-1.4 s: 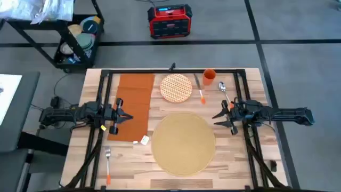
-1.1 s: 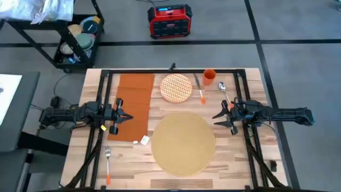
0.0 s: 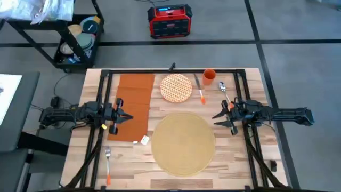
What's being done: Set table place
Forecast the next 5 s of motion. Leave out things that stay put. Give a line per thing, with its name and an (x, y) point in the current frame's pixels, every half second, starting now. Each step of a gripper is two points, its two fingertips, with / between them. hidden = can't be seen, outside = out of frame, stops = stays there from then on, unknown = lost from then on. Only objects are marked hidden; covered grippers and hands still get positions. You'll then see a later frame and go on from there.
left gripper: (133, 117)/(133, 118) (133, 111)/(133, 112) (133, 105)/(133, 106) (134, 97)/(134, 99) (136, 87)/(136, 89) (135, 88)/(136, 90) (134, 92)/(135, 93) (133, 96)/(135, 96) (131, 94)/(135, 94) (129, 90)/(136, 90) (128, 87)/(137, 87)
right gripper: (212, 118)/(214, 124) (212, 115)/(213, 121) (211, 112)/(212, 118) (213, 108)/(214, 113) (219, 102)/(221, 106) (220, 97)/(221, 101) (219, 92)/(218, 97) (219, 86)/(216, 92) stops

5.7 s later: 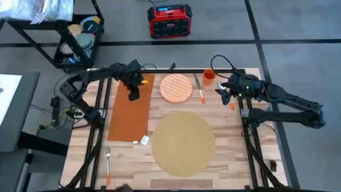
orange cloth napkin: (132, 107) (132, 107) (132, 107) (132, 107) (132, 107) (132, 107) (132, 107) (131, 107) (131, 106) (131, 102) (132, 95)
left gripper: (129, 89)/(137, 89) (128, 115)/(135, 114) (121, 132)/(128, 129) (123, 143)/(133, 146) (123, 142)/(133, 145) (126, 141)/(135, 143) (129, 140)/(136, 142) (131, 139)/(134, 140) (130, 133)/(133, 133) (131, 117)/(133, 117) (132, 97)/(134, 97)

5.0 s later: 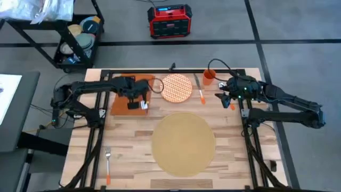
left gripper: (132, 97)/(134, 97) (133, 90)/(136, 90) (134, 84)/(137, 84) (135, 79)/(138, 79) (135, 79)/(139, 79) (134, 79)/(141, 78) (133, 82)/(141, 80) (132, 89)/(140, 86) (130, 92)/(139, 89) (129, 88)/(137, 88) (129, 87)/(137, 87)

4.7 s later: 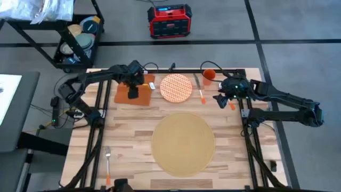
orange cloth napkin: (134, 90) (134, 89) (134, 89) (133, 89) (134, 97) (135, 105) (137, 113) (142, 118) (141, 110) (140, 104) (139, 99)
left gripper: (128, 87)/(137, 87) (130, 87)/(137, 87) (132, 88)/(137, 88) (134, 89)/(136, 89) (134, 94)/(137, 94) (135, 100)/(138, 100) (137, 106)/(139, 106) (139, 112)/(141, 111) (135, 107)/(137, 105) (132, 102)/(135, 99) (130, 97)/(133, 93)

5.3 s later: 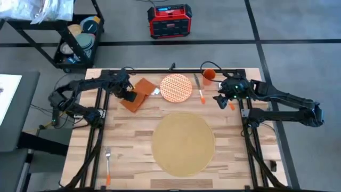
orange cloth napkin: (138, 95) (136, 97) (136, 97) (136, 98) (136, 104) (134, 111) (134, 102) (135, 84) (140, 101) (139, 114) (137, 117)
left gripper: (128, 94)/(132, 89) (117, 98)/(119, 91) (120, 101)/(123, 94) (124, 101)/(127, 95) (126, 104)/(127, 102) (124, 106)/(125, 104) (126, 93)/(127, 92) (129, 80)/(130, 78) (133, 99)/(133, 97) (129, 113)/(130, 111) (128, 116)/(129, 114)

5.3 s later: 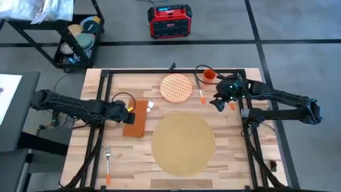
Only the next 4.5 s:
orange cloth napkin: (136, 118) (136, 123) (129, 134) (125, 140) stops
left gripper: (127, 117)/(128, 115) (130, 124)/(131, 122) (124, 136)/(125, 134) (120, 142)/(123, 138) (117, 150)/(122, 144) (111, 160)/(119, 155) (108, 164)/(116, 159) (105, 167)/(114, 162) (108, 166)/(115, 162) (110, 165)/(116, 161)
right gripper: (214, 96)/(209, 102) (214, 96)/(209, 101) (213, 96)/(210, 101) (213, 97)/(210, 102) (212, 98)/(209, 103) (211, 100)/(209, 106) (211, 101)/(208, 107) stops

